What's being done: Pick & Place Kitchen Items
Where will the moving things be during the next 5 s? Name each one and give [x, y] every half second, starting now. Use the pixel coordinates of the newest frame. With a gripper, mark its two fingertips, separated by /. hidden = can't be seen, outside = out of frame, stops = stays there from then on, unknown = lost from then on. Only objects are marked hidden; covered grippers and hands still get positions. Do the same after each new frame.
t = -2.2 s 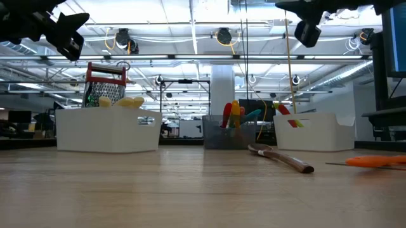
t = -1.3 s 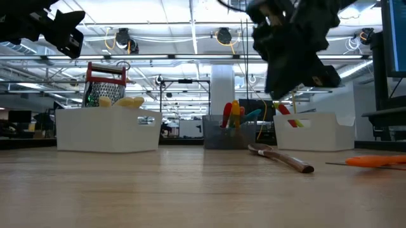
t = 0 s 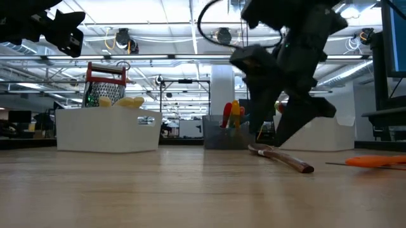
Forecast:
brown wooden spoon: [279, 157] [279, 157] [278, 158] [287, 157] [242, 113] [249, 84] [270, 60] [295, 73] [306, 94] [308, 106] [307, 115]
robot's left gripper: [83, 13]/outside [83, 17]/outside [83, 16]/outside [83, 17]/outside [83, 17]/[60, 0] [83, 17]/outside [83, 21]/[59, 3] [83, 22]/[59, 4] [83, 22]/[59, 5] [93, 29]/[75, 15] [96, 30]/[79, 16]
robot's right gripper: [254, 139]/[277, 150] [259, 169]/[283, 175] [280, 189]/[298, 189] [289, 185]/[292, 185] [238, 134]/[240, 135] [198, 41]/[199, 44] [257, 42]/[258, 44] [297, 87]/[299, 88] [312, 100]/[313, 102] [309, 115]/[310, 119] [307, 110]/[309, 118]

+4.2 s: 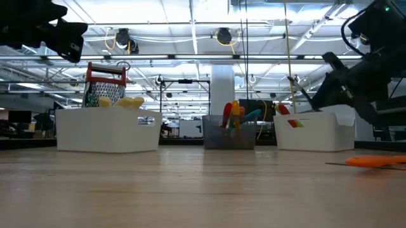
brown wooden spoon: [309, 100] [308, 110] [306, 119] [306, 125] stops
robot's left gripper: [86, 24]/[64, 8] [95, 30]/[79, 16] [95, 30]/[79, 16] [95, 31]/[79, 16] [94, 33]/[81, 11] [101, 13]/outside [120, 9]/outside outside outside outside [367, 24]/outside
robot's right gripper: [313, 109]/[314, 112] [310, 117]/[311, 123] [304, 103]/[305, 110] [292, 58]/[292, 65] [293, 30]/[292, 35] [293, 26]/[292, 31] [301, 6]/[300, 11] outside outside outside [344, 7]/[340, 13]

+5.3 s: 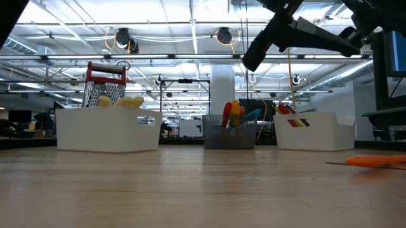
orange plastic measuring spoon: [390, 161] [390, 161] [388, 160] [386, 160] [383, 159] [383, 159] [390, 160] [390, 160] [385, 160] [377, 158] [367, 136]
robot's left gripper: [365, 39]/outside [372, 84]/outside [382, 126]/outside [369, 140]/outside [363, 103]/[405, 88] [366, 124]/outside [360, 154]/[405, 150] [356, 164]/[399, 164] [334, 176]/[367, 184] [348, 183]/[358, 184] [345, 127]/[354, 125]
robot's right gripper: outside/[340, 4] [344, 1]/[340, 6] [344, 5]/[340, 10] [344, 14]/[340, 19] [344, 21]/[340, 26] [345, 29]/[341, 33] stops

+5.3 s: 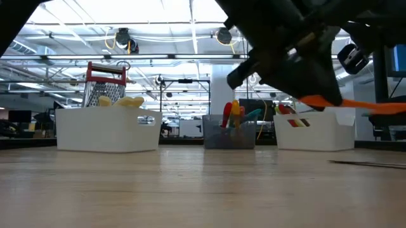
orange plastic measuring spoon: [359, 104] [313, 79] [281, 48] [240, 65] [221, 83] [220, 108] [222, 117] [224, 125] stops
robot's left gripper: [333, 100]/[341, 97] [297, 76]/[304, 74] [273, 41]/[278, 38] [229, 54]/[233, 52] [218, 72]/[221, 70] [218, 95]/[221, 94] [220, 106]/[224, 104] [218, 109]/[234, 103] [217, 85]/[234, 77] [210, 32]/[229, 21] outside
robot's right gripper: [344, 27]/[340, 32] outside outside outside outside outside/[329, 2] outside/[329, 5] outside/[329, 5] outside outside outside

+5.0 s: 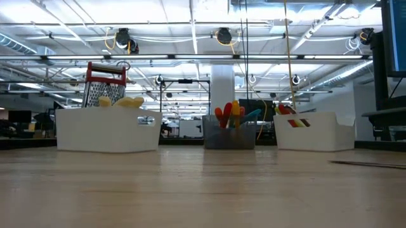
carving fork with yellow handle: [387, 165] [387, 165] [387, 165] [387, 165] [387, 165] [389, 165] [393, 164] stops
robot's left gripper: outside outside outside outside outside outside outside stops

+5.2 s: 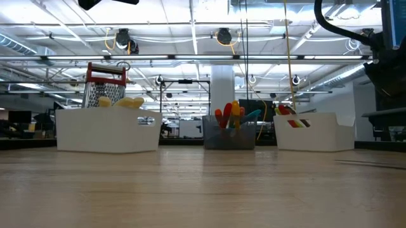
carving fork with yellow handle: [392, 165] [389, 163] [371, 136] [348, 100] hidden hidden hidden hidden hidden hidden [141, 79]
robot's left gripper: [141, 1]/outside outside outside outside outside outside outside outside outside outside outside
robot's right gripper: outside outside outside [339, 106]/[340, 108] [263, 12]/[263, 17] outside outside outside outside outside outside

